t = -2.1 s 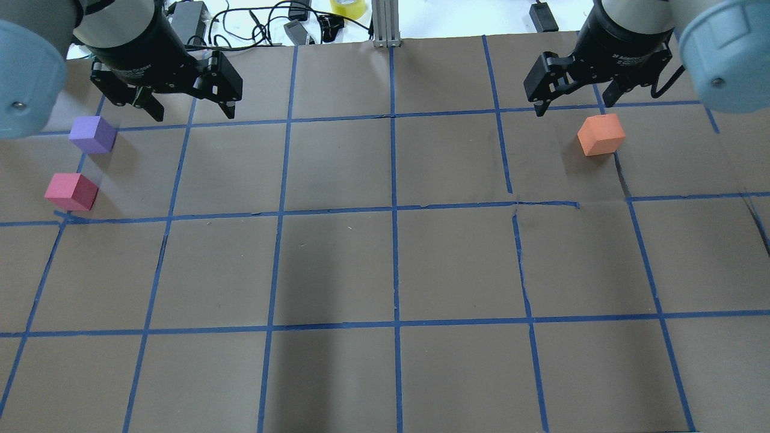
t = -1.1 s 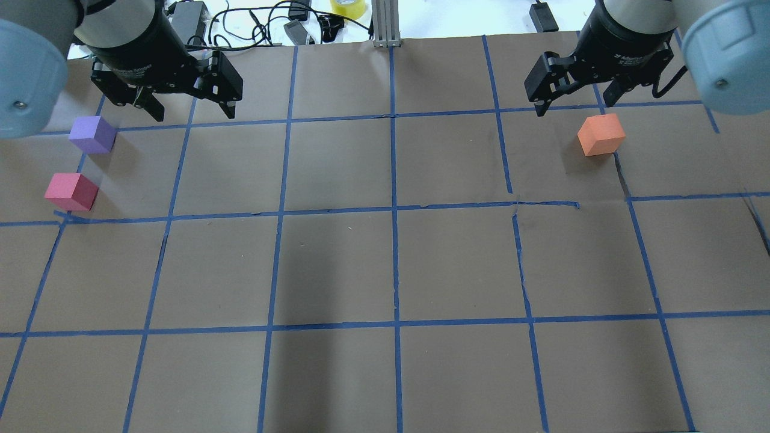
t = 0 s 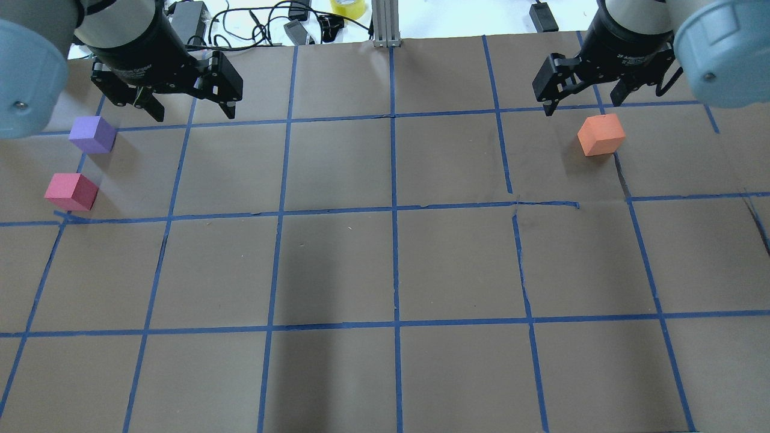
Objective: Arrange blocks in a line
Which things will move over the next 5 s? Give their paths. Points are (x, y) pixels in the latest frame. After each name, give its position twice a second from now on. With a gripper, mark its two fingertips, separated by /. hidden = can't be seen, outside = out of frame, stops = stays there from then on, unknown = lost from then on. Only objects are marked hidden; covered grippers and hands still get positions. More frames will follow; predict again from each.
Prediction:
orange block: (600, 135) (600, 135) (600, 135) (600, 135) (600, 135) (599, 135) (592, 124) (519, 118) (448, 132) (402, 156) (372, 170)
robot's right gripper: (550, 109)/(612, 101) (594, 100)/(650, 93) (601, 97)/(649, 90) (597, 111)/(640, 105) (583, 121)/(623, 117) (579, 132)/(616, 128) (582, 122)/(608, 120) (510, 105)/(538, 105) (398, 139)/(425, 142) (368, 157)/(393, 162) (363, 164)/(388, 168)

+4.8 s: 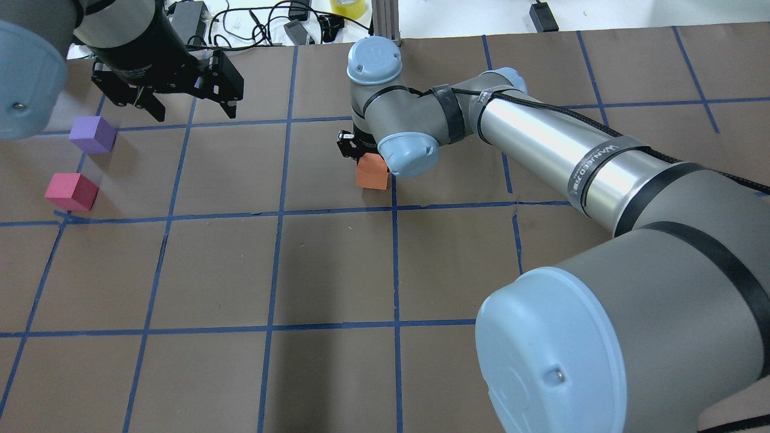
orange block: (373, 171) (372, 170) (372, 170) (372, 170) (372, 170) (372, 170) (372, 170) (372, 170) (354, 157) (323, 133) (203, 110)
robot's left gripper: (166, 118)/(231, 114) (164, 117)/(229, 114) (175, 122)/(238, 117) (188, 123)/(248, 117) (229, 118)/(278, 113) (308, 128)/(352, 128) (345, 147)/(385, 153) (351, 159)/(390, 169) (356, 167)/(385, 173) (321, 137)/(345, 138) (190, 111)/(216, 109)
robot's right gripper: (363, 164)/(388, 168) (355, 158)/(394, 164) (367, 137)/(411, 143) (437, 120)/(491, 122) (541, 105)/(602, 95) (603, 90)/(659, 56) (643, 76)/(696, 36) (664, 74)/(719, 36) (647, 77)/(708, 48) (593, 84)/(659, 70) (555, 96)/(620, 89)

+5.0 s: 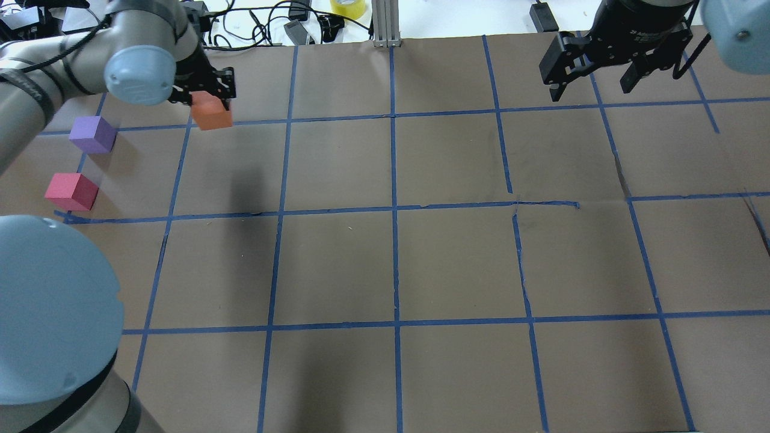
orange block: (212, 109) (112, 120) (87, 129) (69, 138) (71, 144) (70, 145) (70, 146) (69, 147) (71, 151) (74, 156) (77, 159)
robot's left gripper: (201, 112)/(227, 109) (93, 121)/(121, 120) (57, 133)/(82, 132) (54, 140)/(79, 139) (58, 147)/(82, 146) (62, 150)/(85, 150) (55, 147)/(78, 147) (54, 150)/(78, 150) (59, 158)/(82, 157) (61, 162)/(84, 161) (64, 164)/(87, 163)
robot's right gripper: (557, 95)/(622, 87) (537, 123)/(601, 122) (549, 131)/(615, 131) (550, 136)/(617, 137) stops

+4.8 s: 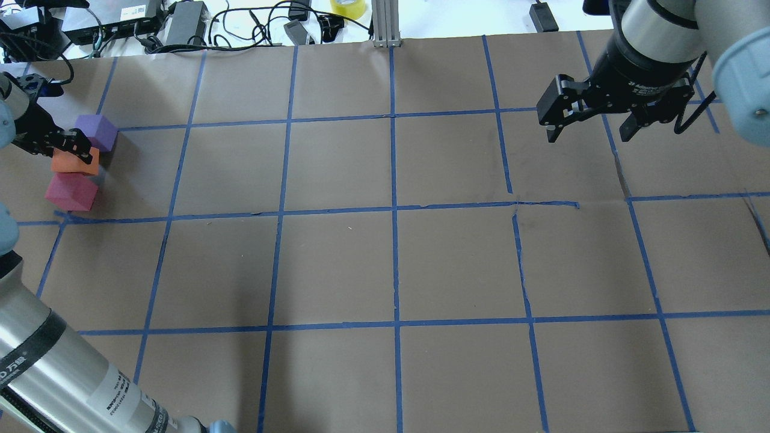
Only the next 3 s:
robot's left gripper: (63, 163)/(86, 163) (67, 164)/(89, 164) (66, 164)/(92, 164) (52, 152)/(87, 154) (8, 122)/(54, 125) outside/(33, 121) (122, 112)/(184, 100)

